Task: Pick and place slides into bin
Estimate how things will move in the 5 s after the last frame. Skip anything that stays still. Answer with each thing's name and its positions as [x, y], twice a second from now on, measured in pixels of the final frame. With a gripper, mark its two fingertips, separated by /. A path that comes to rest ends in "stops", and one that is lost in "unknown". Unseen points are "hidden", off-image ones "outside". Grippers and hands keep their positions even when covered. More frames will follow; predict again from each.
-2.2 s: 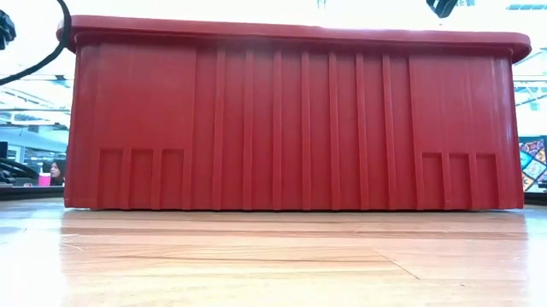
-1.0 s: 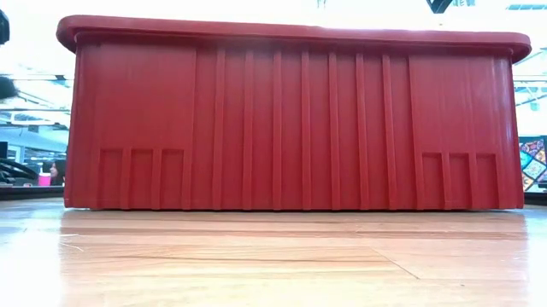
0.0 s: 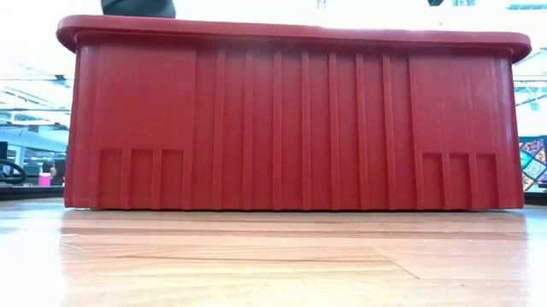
left gripper: [154, 55]/[161, 57] [186, 80]/[193, 82] [199, 106]/[206, 107] [208, 131]/[215, 133] [198, 133]/[205, 135] [189, 131]/[196, 133] [185, 127]/[196, 129] [180, 122]/[197, 126] [177, 105]/[198, 110] [175, 77]/[197, 82] outside

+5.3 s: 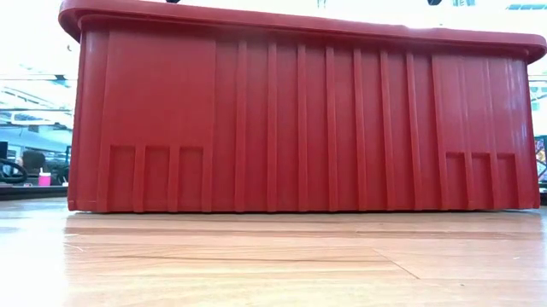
red plastic bin: [299, 111] [299, 111] [302, 114] [308, 118] stops
left gripper: outside outside [96, 12]/[115, 11] [100, 28]/[111, 25] outside outside outside outside outside outside outside

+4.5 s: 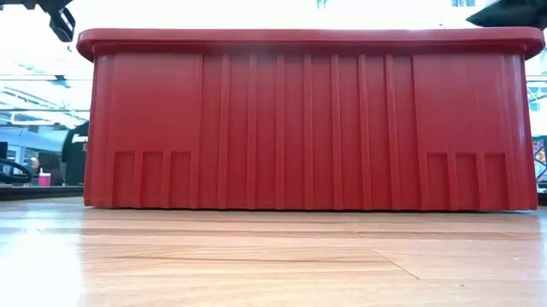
left gripper: outside outside outside [95, 1]/[91, 1] [104, 2]/[100, 2] outside [96, 21]/[92, 24] [101, 9]/[97, 12] [105, 22]/[102, 25] [138, 55]/[134, 58] [145, 58]/[142, 61]
right gripper: [466, 20]/[470, 22] outside outside outside outside outside outside [456, 0]/[461, 2] [445, 0]/[450, 2] [439, 10]/[443, 13] [437, 14]/[439, 18]

